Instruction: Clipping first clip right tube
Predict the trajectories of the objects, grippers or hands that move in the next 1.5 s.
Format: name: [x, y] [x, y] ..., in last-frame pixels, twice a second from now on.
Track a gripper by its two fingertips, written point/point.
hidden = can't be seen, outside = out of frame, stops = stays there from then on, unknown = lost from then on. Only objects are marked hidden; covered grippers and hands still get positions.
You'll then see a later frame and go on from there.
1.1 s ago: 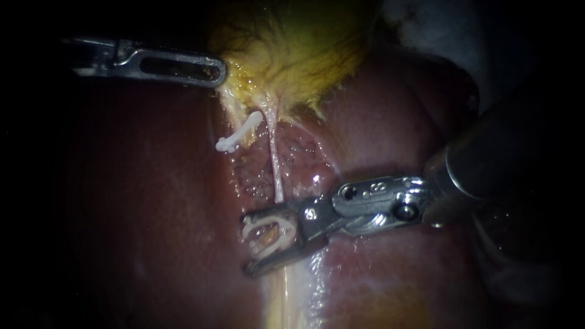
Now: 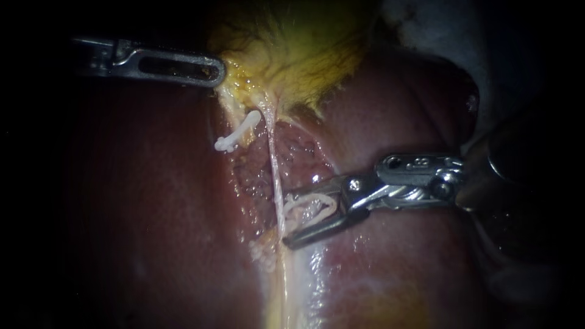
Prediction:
white surgical clip: [310, 213] [299, 217] [287, 221] [276, 237]
right gripper: [284, 199]/[286, 243] [271, 207]/[278, 248] [258, 214]/[269, 254] [246, 230]/[262, 268]

